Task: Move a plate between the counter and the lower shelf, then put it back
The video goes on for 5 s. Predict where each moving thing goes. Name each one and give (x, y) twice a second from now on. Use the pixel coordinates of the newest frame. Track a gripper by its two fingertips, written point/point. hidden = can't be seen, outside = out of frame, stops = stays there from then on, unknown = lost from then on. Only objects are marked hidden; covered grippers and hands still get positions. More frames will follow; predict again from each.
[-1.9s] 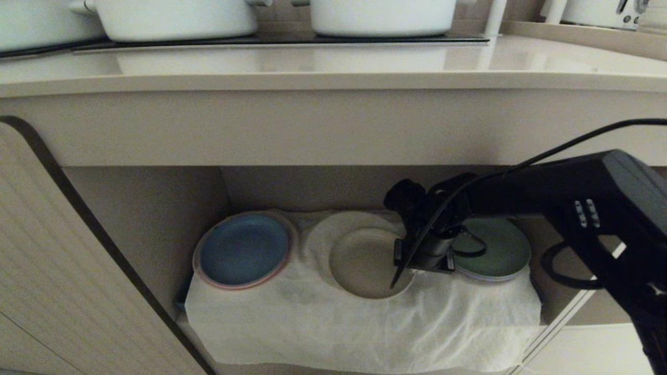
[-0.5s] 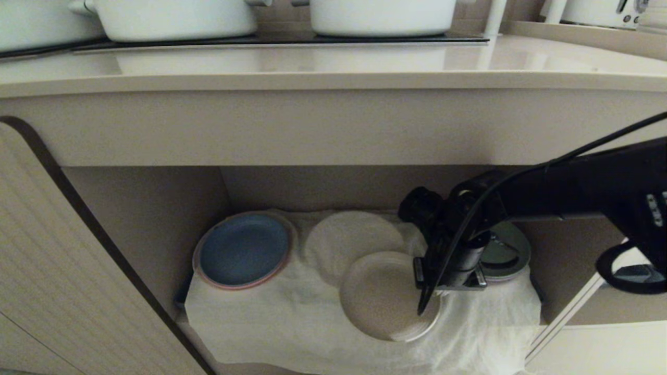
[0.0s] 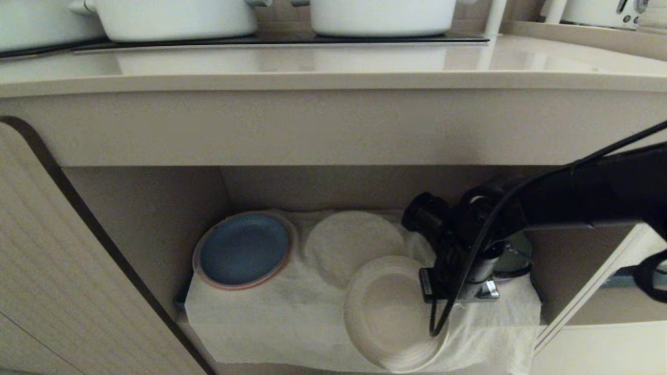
beige plate: (397, 314) (403, 319) (413, 324) (423, 329) (438, 337) (457, 346) (475, 356) (494, 363) (510, 371) (521, 374) (533, 374)
robot's right gripper: (447, 305)/(449, 305) (454, 311)/(456, 311) (464, 318)/(466, 318) (473, 320)/(475, 320) (493, 333)/(495, 333) (514, 357)/(517, 357) outside outside outside outside outside

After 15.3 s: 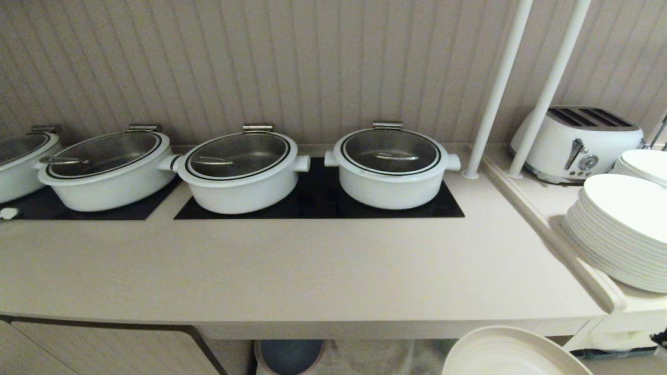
beige plate: (522, 374) (523, 374) (523, 374) (523, 374) (521, 374) (521, 374) (523, 374) (515, 374) (497, 356) (471, 321) (446, 285)
robot's right gripper: outside outside outside outside outside outside outside outside outside (540, 362)/(542, 364) (499, 310)/(502, 312)

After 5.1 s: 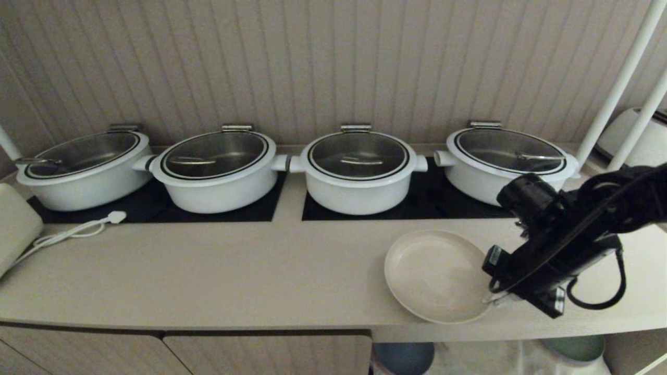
beige plate: (440, 276) (424, 269) (417, 266) (410, 264) stops
robot's right gripper: (491, 303)/(493, 305) (471, 294)/(473, 295) (461, 288)/(463, 289) (452, 286)/(454, 288) (441, 280)/(459, 293) (435, 273)/(471, 299) (444, 264)/(491, 296) (478, 276)/(521, 304) (565, 329)/(568, 330) outside outside

